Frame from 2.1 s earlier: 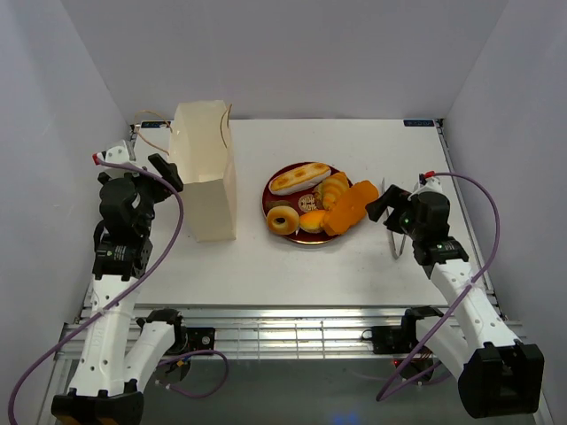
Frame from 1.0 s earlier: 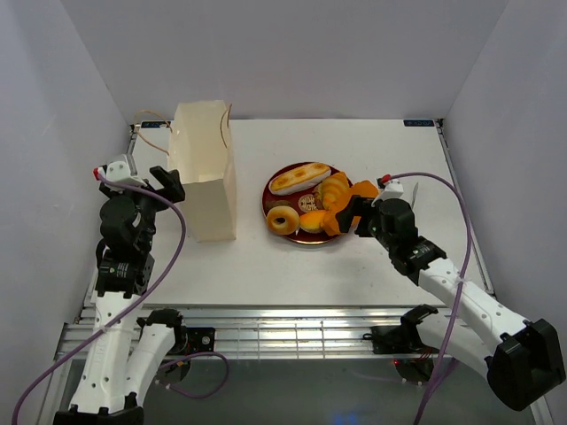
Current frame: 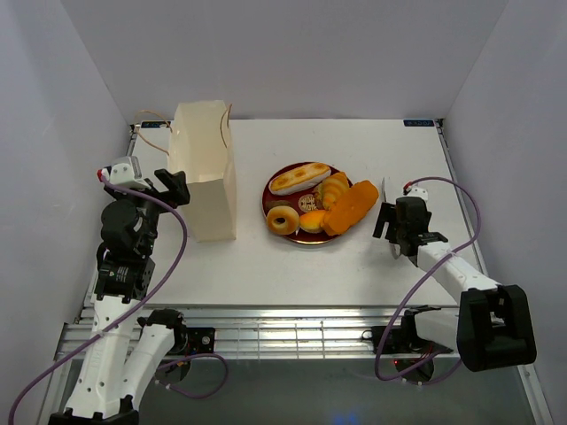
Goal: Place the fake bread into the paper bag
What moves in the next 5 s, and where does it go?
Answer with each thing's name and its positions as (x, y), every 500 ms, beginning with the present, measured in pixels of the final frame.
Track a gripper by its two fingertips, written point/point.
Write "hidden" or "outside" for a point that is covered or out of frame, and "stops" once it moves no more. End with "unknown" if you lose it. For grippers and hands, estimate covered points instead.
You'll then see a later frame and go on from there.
metal tongs: (399, 218) (399, 218) (399, 218) (399, 218) (399, 218) (399, 218) (399, 218) (400, 218) (401, 215) (400, 209) (391, 206)
robot's right gripper: (381, 228)/(407, 234) (385, 227)/(411, 233) (382, 223)/(407, 229) (384, 220)/(409, 228) (385, 219)/(407, 226) (386, 220)/(408, 226) (387, 220)/(407, 225) (390, 222)/(409, 227) (390, 216)/(410, 221) (390, 210)/(410, 214) (386, 207)/(405, 211)

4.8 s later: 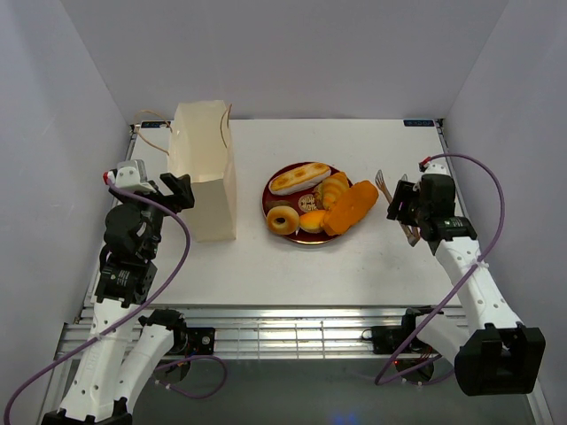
metal tongs: (399, 206) (375, 207) (335, 214) (322, 225) (322, 226) (322, 227) (321, 218) (319, 198) (296, 178) (274, 163) (256, 161)
golden bagel: (283, 220) (283, 220) (283, 220) (283, 220) (283, 219) (283, 217) (280, 204) (274, 180) (243, 161) (217, 149) (208, 161)
robot's left gripper: (153, 180)/(186, 175) (154, 181)/(186, 176) (151, 182)/(183, 176) (152, 182)/(185, 176) (153, 182)/(185, 176) (152, 182)/(185, 176) (152, 182)/(185, 176) (151, 182)/(184, 176) (139, 186)/(172, 176) stops
robot's right gripper: (390, 208)/(409, 212) (365, 210)/(383, 211) (325, 223)/(341, 215) (316, 233)/(332, 223) (314, 239)/(329, 229) (317, 237)/(325, 231) (317, 224)/(324, 219) (315, 206)/(323, 201) (308, 170)/(315, 165) (267, 173)/(273, 166) (249, 173)/(256, 165)

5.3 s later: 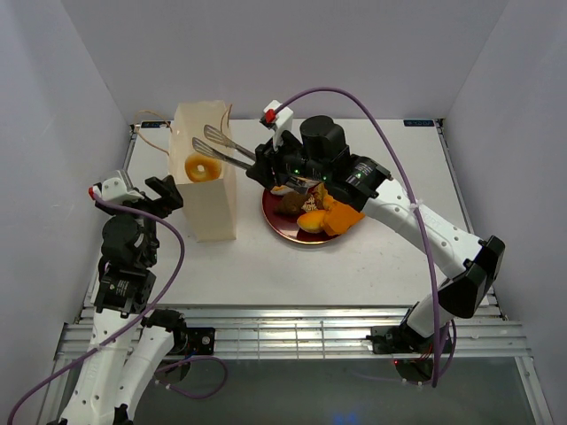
metal tongs: (247, 160) (246, 156) (265, 163) (298, 200) (323, 207) (333, 213) (329, 219) (326, 213) (326, 201) (328, 207) (328, 208)
robot's right gripper: (246, 173)/(256, 161) (246, 169)/(256, 157) (265, 172)/(275, 159) (292, 209)/(303, 200) (320, 210)/(332, 206) (326, 217)/(340, 215) (322, 222)/(332, 221) (319, 218)/(332, 216) (319, 206)/(332, 204) (322, 211)/(335, 209) (320, 211)/(333, 209)

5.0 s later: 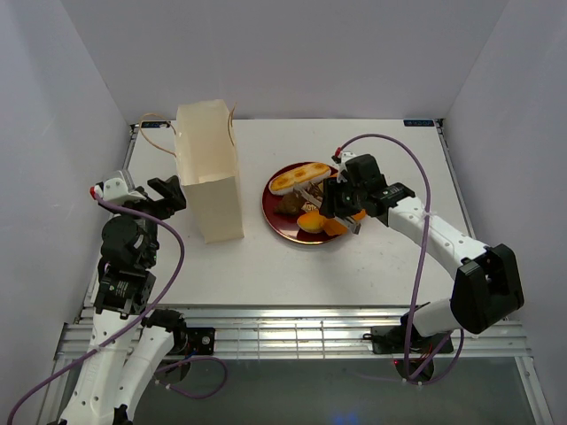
metal tongs: (328, 208) (327, 209) (325, 209) (331, 197) (336, 183) (337, 168) (329, 156) (320, 147) (289, 133) (261, 121) (258, 116)
dark brown croissant: (291, 204) (290, 204) (287, 204) (287, 186) (284, 167) (277, 150) (263, 139) (249, 132) (215, 124) (197, 118) (212, 122)
robot's right gripper: (320, 211)/(333, 209) (321, 214)/(334, 212) (321, 214)/(328, 212) (322, 200)/(329, 199) (333, 189)/(338, 187) (333, 173)/(338, 171) (324, 164)/(328, 161) (318, 155)/(322, 152) (287, 143)/(290, 139) (259, 128)/(262, 125) (255, 128)/(263, 121)

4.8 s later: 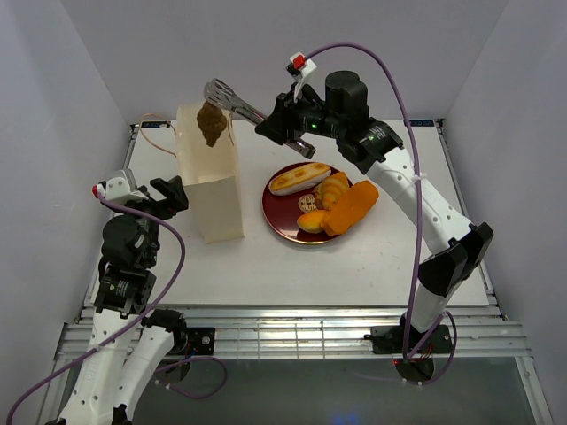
metal tongs: (259, 118) (257, 114) (263, 119) (285, 146) (314, 181) (354, 202) (390, 217) (394, 229) (389, 236) (385, 235) (385, 233)
robot's right gripper: (255, 128)/(262, 122) (254, 126)/(263, 118) (262, 132)/(270, 124) (282, 151)/(290, 143) (311, 193)/(320, 188) (346, 206)/(357, 205) (387, 219)/(397, 223) (385, 230)/(394, 238) (380, 234)/(389, 243) (378, 232)/(386, 241) (378, 230)/(385, 239)

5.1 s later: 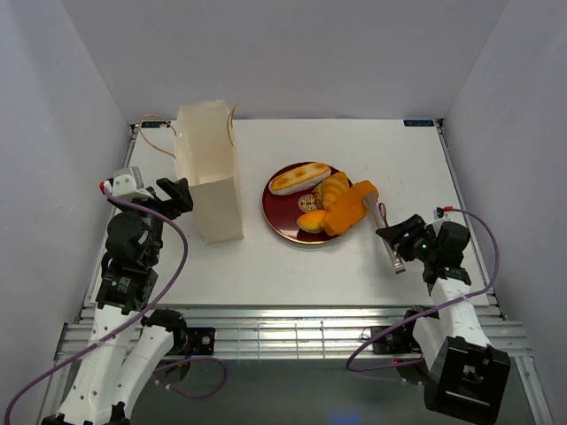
metal tongs: (384, 233) (383, 234) (383, 234) (381, 229) (380, 218) (376, 209) (371, 198) (357, 173) (324, 143) (273, 130) (257, 121)
long flat orange bread: (350, 207) (350, 207) (350, 207) (348, 203) (342, 198) (333, 193) (325, 180) (305, 155) (260, 128) (206, 123) (195, 115)
robot's right gripper: (378, 230)/(385, 239) (375, 232)/(381, 240) (376, 233)/(379, 237) (377, 227)/(380, 231) (376, 216)/(378, 218) (369, 210)/(372, 212) (367, 198)/(370, 199) (354, 176)/(357, 176) (323, 148)/(326, 146) (269, 138)/(272, 136) (252, 125)/(255, 124)

